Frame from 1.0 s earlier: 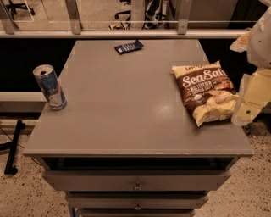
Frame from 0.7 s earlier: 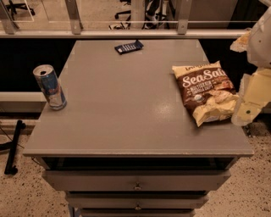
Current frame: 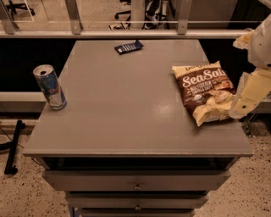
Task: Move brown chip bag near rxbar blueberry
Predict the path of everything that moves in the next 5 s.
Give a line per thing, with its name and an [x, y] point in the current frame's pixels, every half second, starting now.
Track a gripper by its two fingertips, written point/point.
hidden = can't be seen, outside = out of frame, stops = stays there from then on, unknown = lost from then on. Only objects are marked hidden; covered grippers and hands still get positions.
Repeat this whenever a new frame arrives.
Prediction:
brown chip bag: [206, 92] [206, 92] [206, 92] [206, 91] [208, 88] [210, 87] [213, 84] [212, 85] [202, 82] [187, 68] [175, 54]
robot gripper with yellow fingers: [234, 115]/[234, 45] [225, 112]/[231, 52] [222, 114]/[231, 61] [217, 110]/[226, 74] [213, 103]/[220, 81] [211, 93]/[216, 81] [214, 79]/[217, 71] [213, 81]/[216, 73] [201, 77]/[205, 69] [185, 63]/[188, 56] [173, 50]/[176, 43]

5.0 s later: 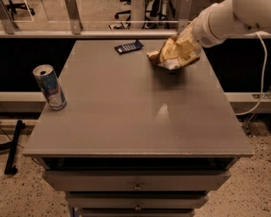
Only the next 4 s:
brown chip bag: [175, 54] [169, 45] [166, 42] [163, 42] [162, 47] stops
robot gripper with yellow fingers: [173, 50]/[176, 43] [166, 41]/[169, 35] [163, 38]/[166, 32] [160, 40]/[163, 33] [158, 46]/[161, 39] [159, 52]/[165, 35] [170, 58]/[179, 30] [186, 64]/[198, 25] [202, 70]/[218, 20]

